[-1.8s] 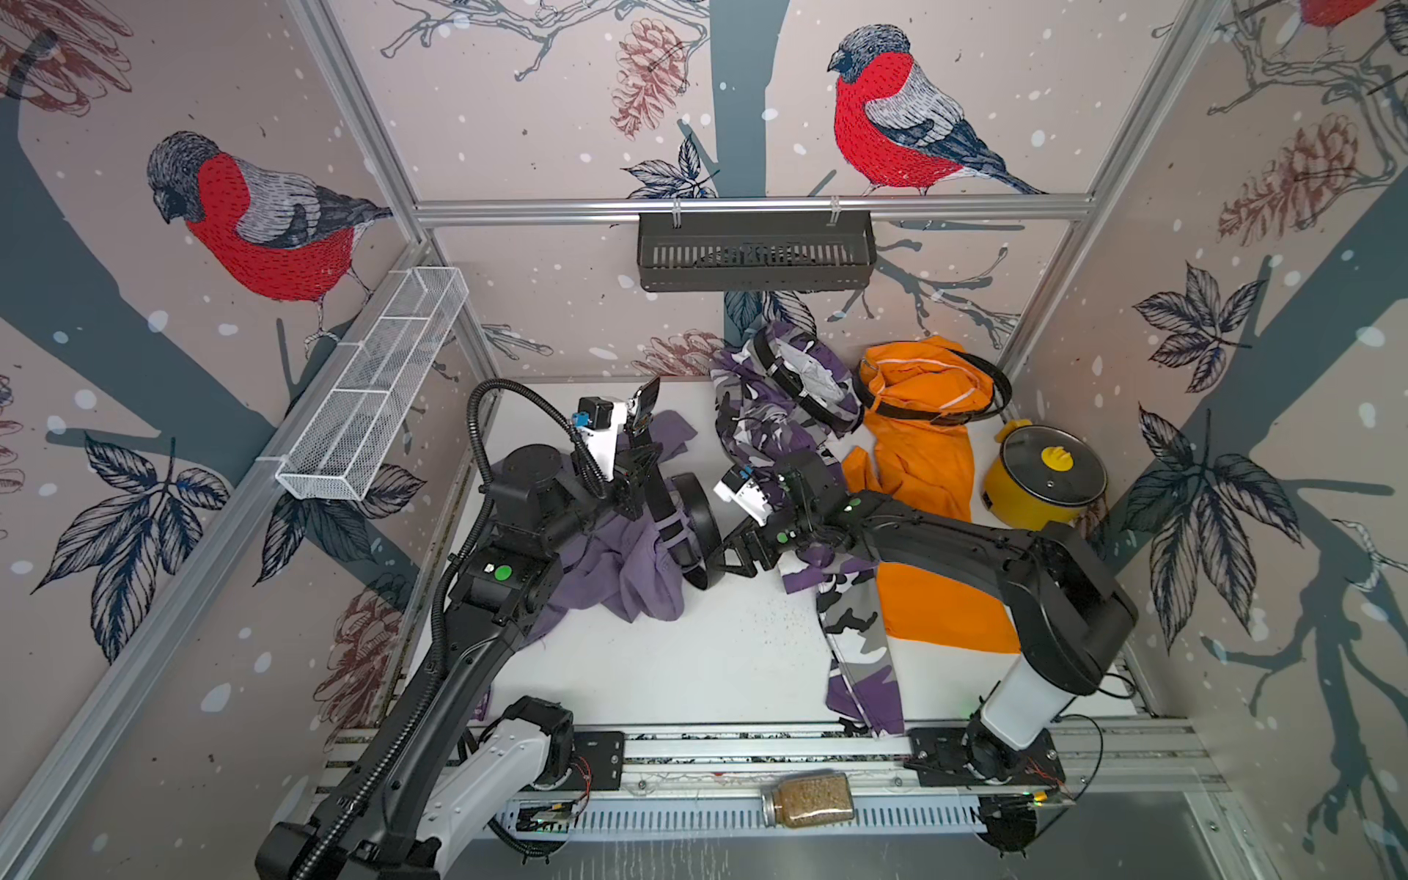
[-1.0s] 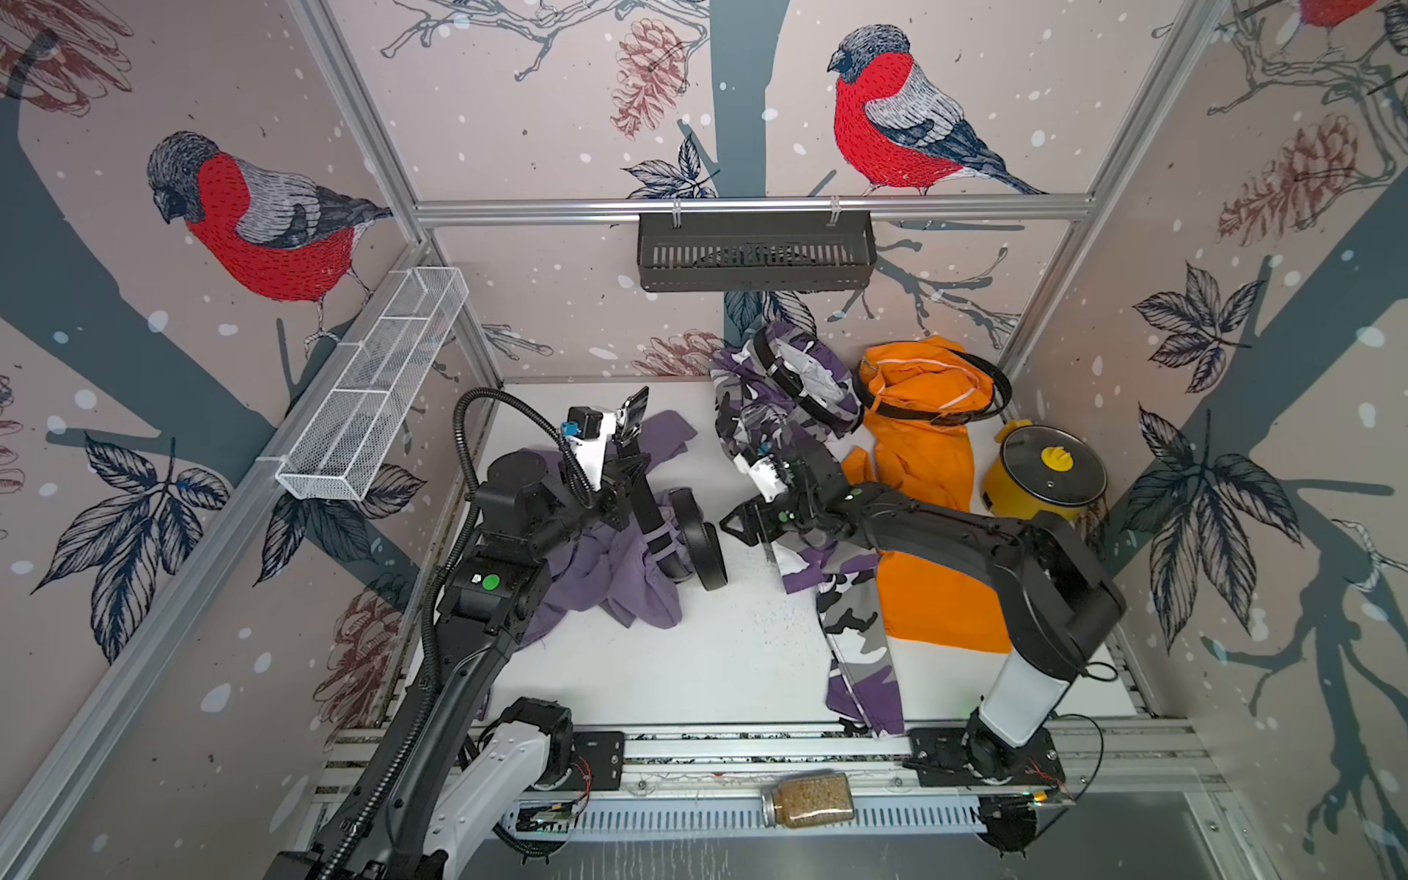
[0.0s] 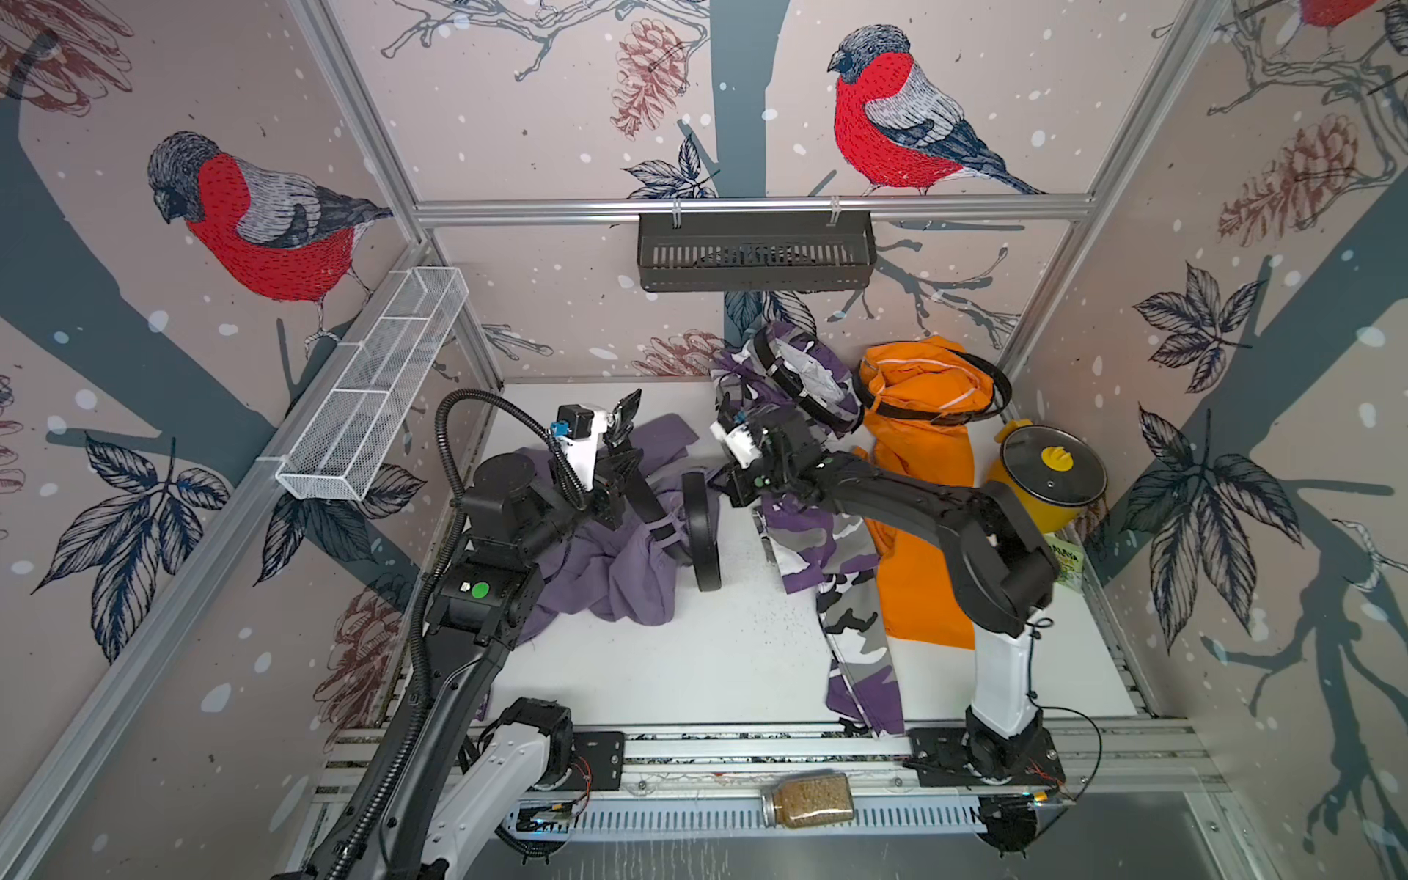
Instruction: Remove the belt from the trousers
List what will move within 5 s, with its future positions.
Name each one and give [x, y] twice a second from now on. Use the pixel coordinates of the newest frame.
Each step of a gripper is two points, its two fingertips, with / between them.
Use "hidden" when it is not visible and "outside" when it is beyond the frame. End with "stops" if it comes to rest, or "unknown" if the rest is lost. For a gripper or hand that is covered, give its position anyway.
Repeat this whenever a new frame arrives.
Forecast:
purple trousers: [605, 541] [671, 499] [681, 505] [691, 510] [695, 514] stops
black belt: [678, 513] [744, 447] [745, 470] [747, 492] [745, 495] [741, 484] [751, 493] [770, 513] stops
left gripper: [640, 389]/[629, 398] [598, 332]/[590, 341] [603, 357]/[594, 366] [608, 382]/[599, 390] [596, 386]/[587, 394] [572, 376]/[564, 385] [561, 388]/[553, 396] [583, 440]/[579, 453] [666, 474]/[664, 498] [755, 466]/[748, 491] [802, 494]/[788, 514]
right gripper: [708, 480]/[717, 493] [878, 416]/[878, 429] [867, 440]/[868, 453] [856, 463]/[858, 477] [863, 473]/[865, 486] [883, 473]/[883, 484] [902, 478]/[902, 489] stops

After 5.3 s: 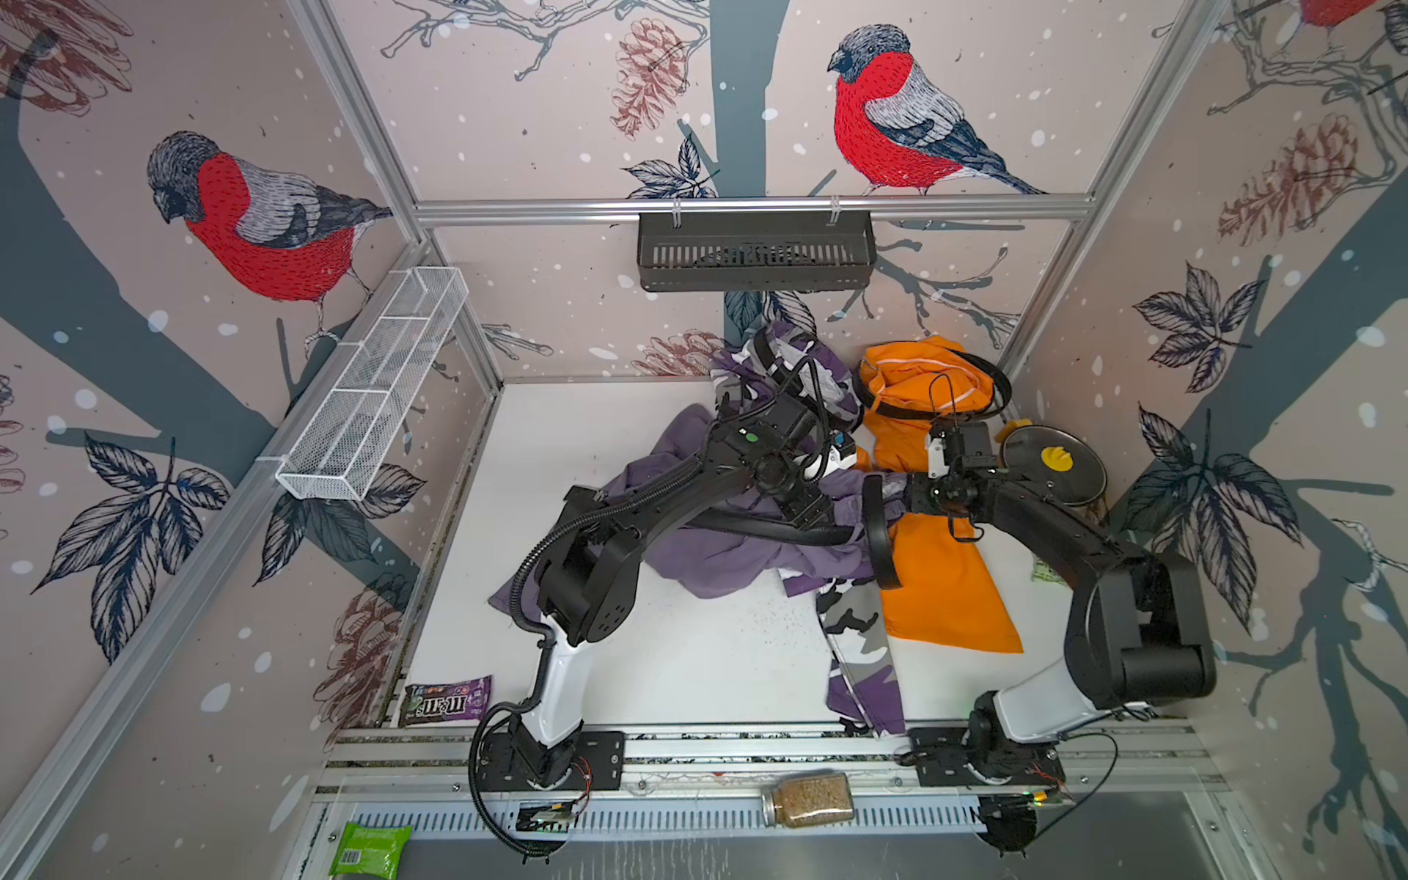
black belt: [777, 526] [779, 524] [768, 532] [746, 527] [720, 510] [694, 496] [675, 492] [661, 489] [662, 512] [671, 545] [671, 550]
left gripper: [829, 510]/[812, 528] [828, 516]/[812, 532] [812, 527]/[798, 540] [783, 519]/[772, 530] [745, 496]/[738, 508] [708, 475]/[704, 488] [677, 466]/[674, 479] [639, 459]/[637, 471] [643, 488]/[637, 504] [690, 516]/[679, 541] [799, 513]/[779, 535]
right gripper: [904, 488]/[904, 499] [903, 488]/[903, 499] [899, 490]/[899, 501] [894, 485]/[894, 496] [887, 476]/[887, 487] stops

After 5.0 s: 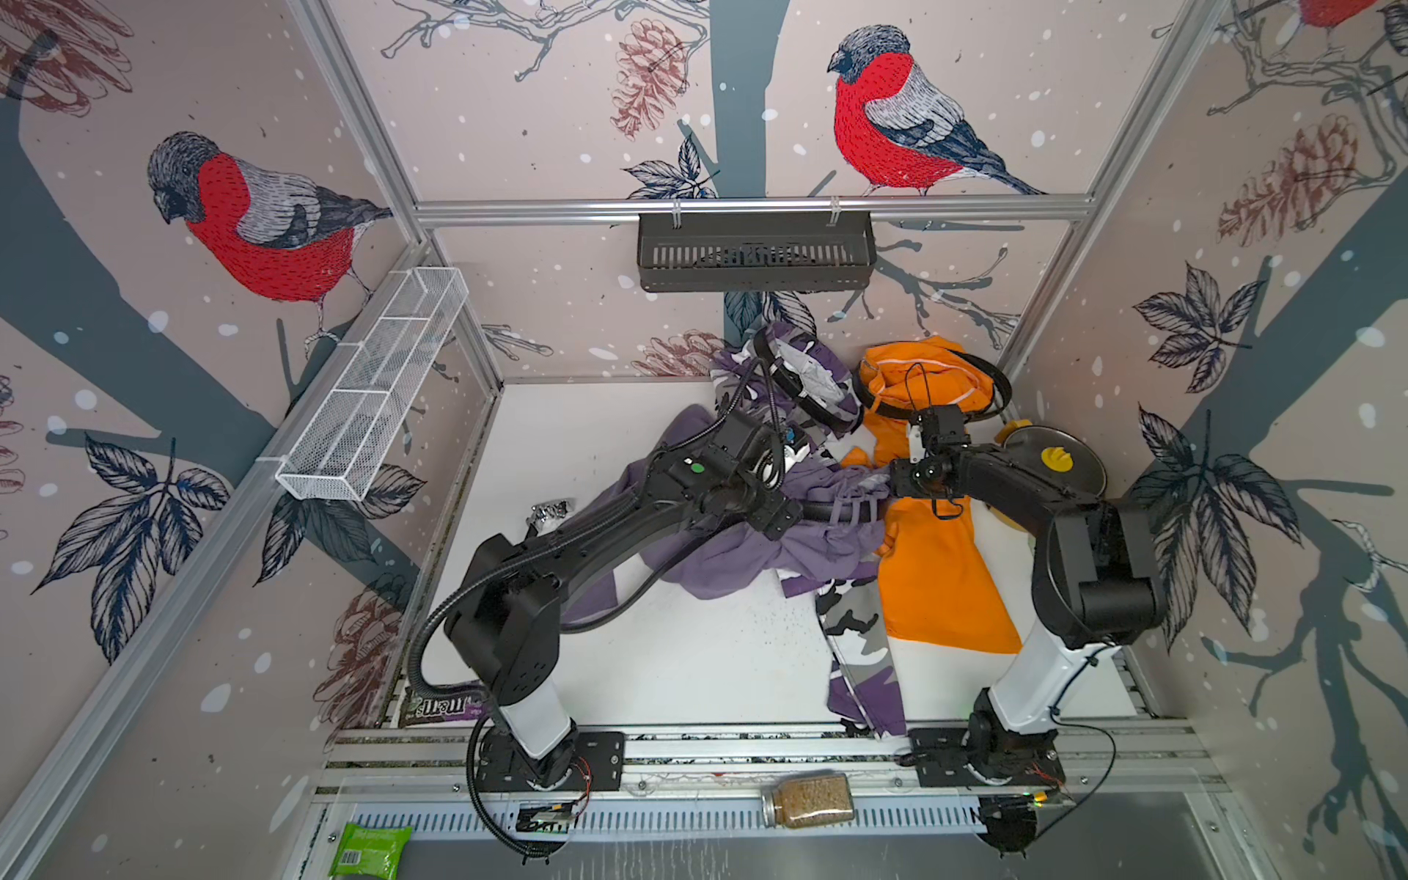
black belt: [671, 550] [671, 553] [671, 562] [667, 568] [656, 554] [642, 532] [598, 517] [541, 515] [552, 504] [555, 497] [557, 493]
left gripper: [799, 513]/[779, 535] [800, 511]/[783, 531] [795, 517]/[781, 533] [780, 507]/[770, 520] [729, 480]/[722, 492] [658, 451]/[653, 462] [598, 438]/[594, 449] [550, 398]/[541, 403] [574, 383]/[563, 383] [591, 394]/[586, 407] [612, 408]/[612, 432]
right gripper: [889, 471]/[889, 482] [889, 471]/[889, 482] [889, 471]/[889, 482] [885, 472]/[885, 483] [882, 473]/[882, 484] [882, 473]/[882, 484] [887, 473]/[887, 484] [889, 473]/[889, 484] [882, 473]/[882, 484] [864, 465]/[866, 485] [835, 469]/[838, 495]

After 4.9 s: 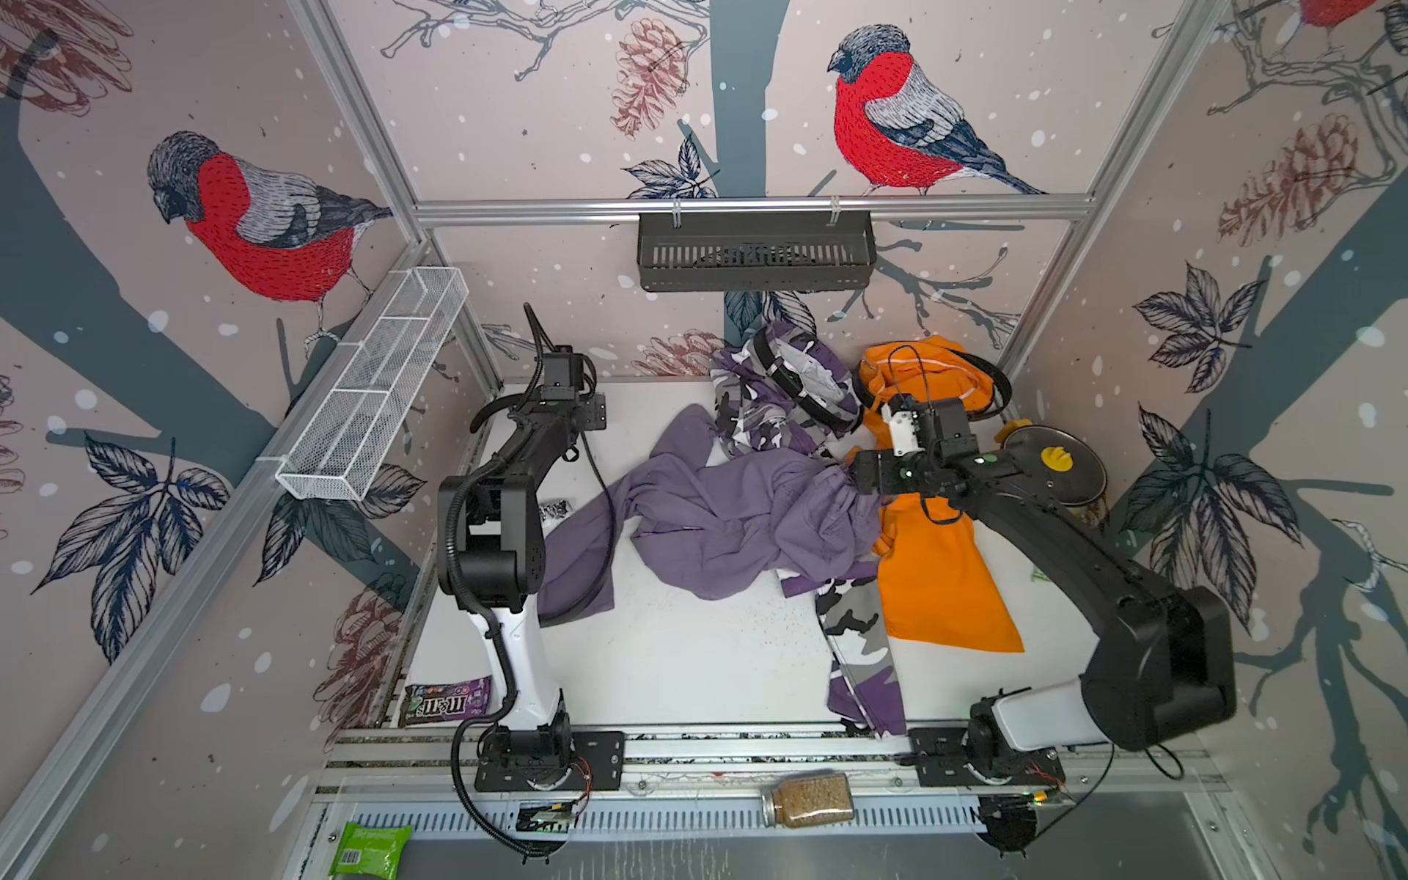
purple trousers: [704, 515] [702, 515] [682, 502] [657, 477] [642, 472] [614, 468] [594, 440] [582, 422] [579, 440] [577, 456] [578, 462]
left gripper: [603, 403]/[603, 425] [636, 422]/[636, 453] [660, 455]/[653, 493] [718, 480]/[699, 526] [690, 451]/[683, 480] [621, 379]/[616, 395] [573, 301]/[566, 314] [554, 259]/[547, 271] [573, 284]/[563, 291] [590, 309]/[576, 311] [590, 331]/[569, 333]
right gripper: [851, 460]/[854, 486] [792, 493]/[796, 519] [755, 425]/[759, 438] [680, 373]/[685, 386] [655, 384]/[662, 402] [733, 394]/[737, 425] [790, 402]/[793, 436] [814, 408]/[818, 441] [813, 412]/[817, 445] [813, 417]/[817, 450] [822, 425]/[826, 458]

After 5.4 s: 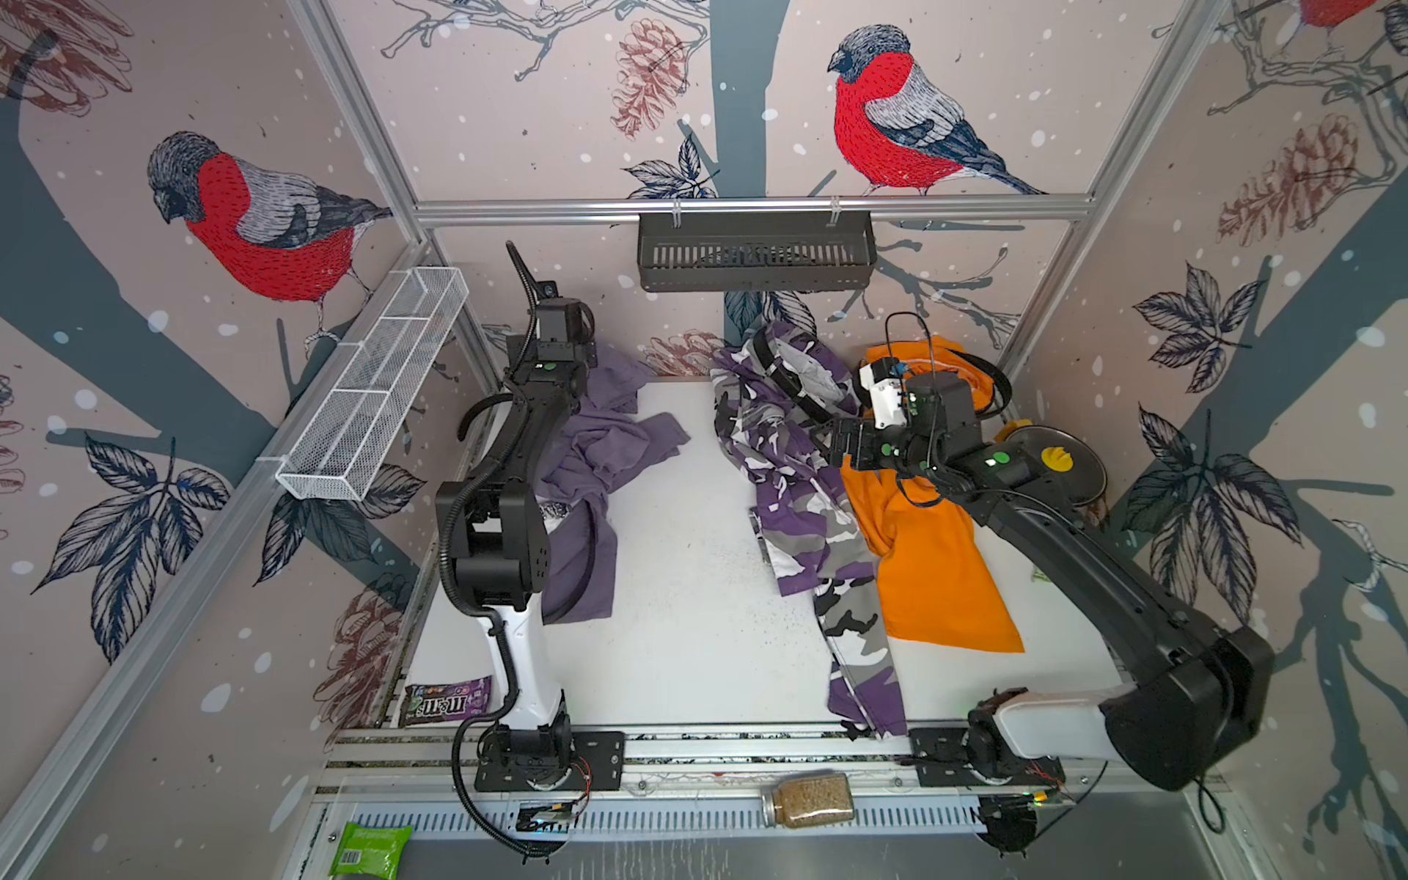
purple camouflage trousers: [807, 497] [807, 497] [807, 497] [807, 497] [807, 497] [801, 502] [786, 522] [775, 544] stops
black belt: [807, 383] [807, 383] [807, 383] [807, 383] [807, 383] [800, 382] [768, 403] [727, 441] [716, 450] [719, 458] [710, 463]
left gripper: [590, 350]/[563, 352] [661, 410]/[657, 434] [672, 424]/[672, 451] [669, 427]/[669, 451] [697, 429]/[697, 455] [702, 408]/[703, 438] [668, 394]/[671, 428] [634, 405]/[640, 440] [642, 417]/[645, 450] [692, 433]/[690, 464] [667, 452]/[664, 478]
right gripper: [829, 431]/[834, 464] [833, 435]/[837, 468] [830, 440]/[834, 472] [825, 444]/[829, 475] [794, 389]/[801, 418] [781, 383]/[788, 403] [734, 400]/[742, 414] [701, 445]/[710, 458] [733, 463]/[742, 476] [774, 480]/[780, 494] [747, 492]/[755, 505]

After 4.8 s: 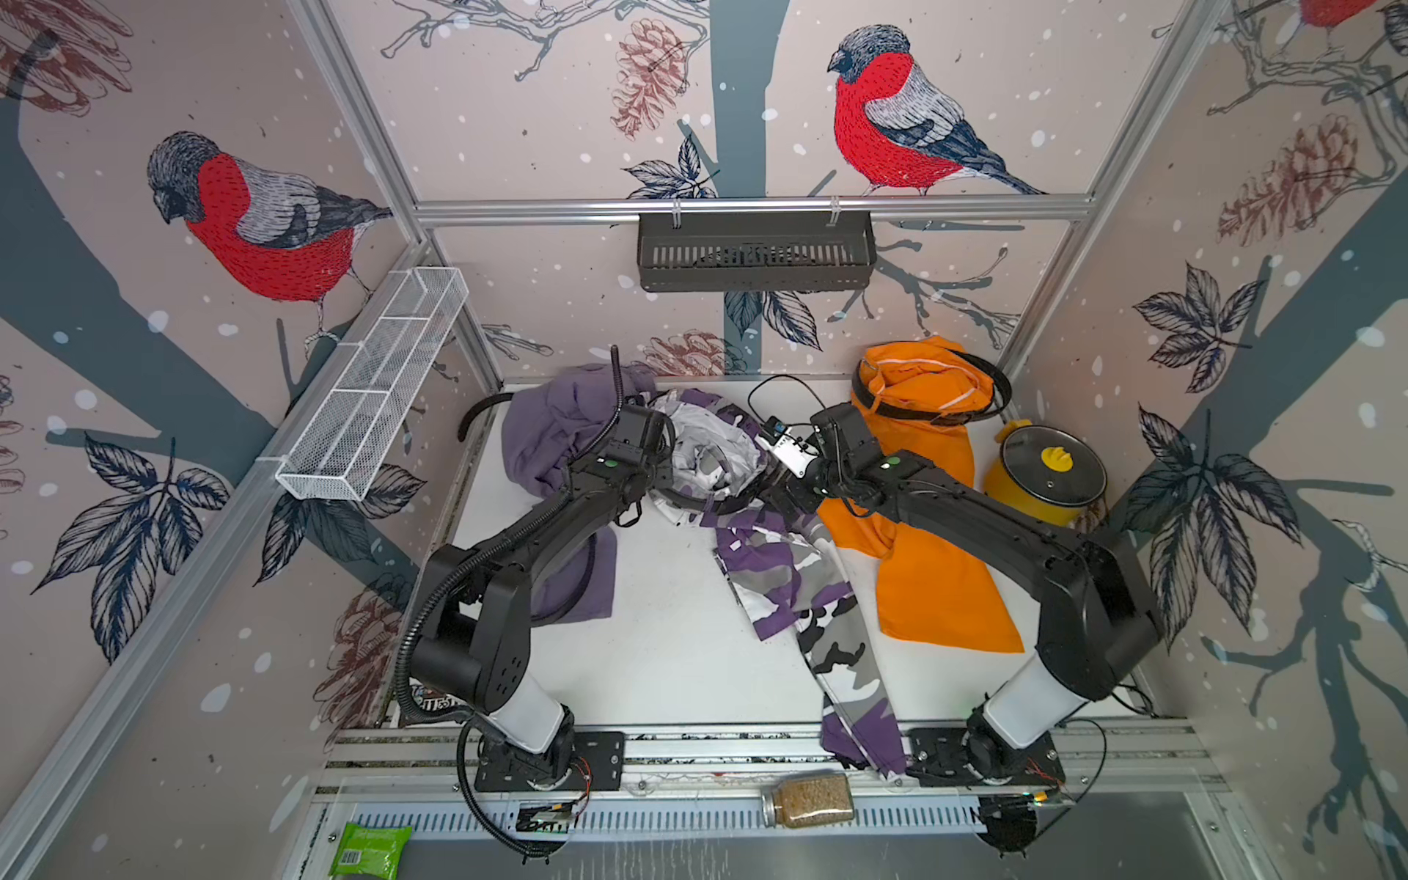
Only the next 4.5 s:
purple camouflage trousers: [772, 548] [772, 548] [770, 548] [768, 548] [768, 540] [779, 526] [782, 512] [752, 463] [682, 402] [675, 518]
black belt: [711, 462] [708, 464] [701, 468] [696, 471] [701, 444] [775, 388] [822, 371] [837, 366] [801, 377] [787, 517]
left gripper: [669, 451]/[667, 477] [664, 455]/[660, 480] [657, 465]/[652, 483] [650, 470]/[645, 488] [657, 450]/[654, 471] [763, 509]/[751, 535] [816, 535]/[801, 557] [726, 447]/[717, 458] [607, 350]/[596, 355] [607, 434]/[596, 440]
right gripper: [759, 486]/[766, 499] [724, 504]/[733, 515] [714, 504]/[723, 515] [703, 504]/[712, 515] [715, 462]/[722, 473] [768, 400]/[775, 412] [807, 383]/[814, 396] [817, 372]/[823, 385] [775, 379]/[780, 392] [787, 527]/[793, 539]

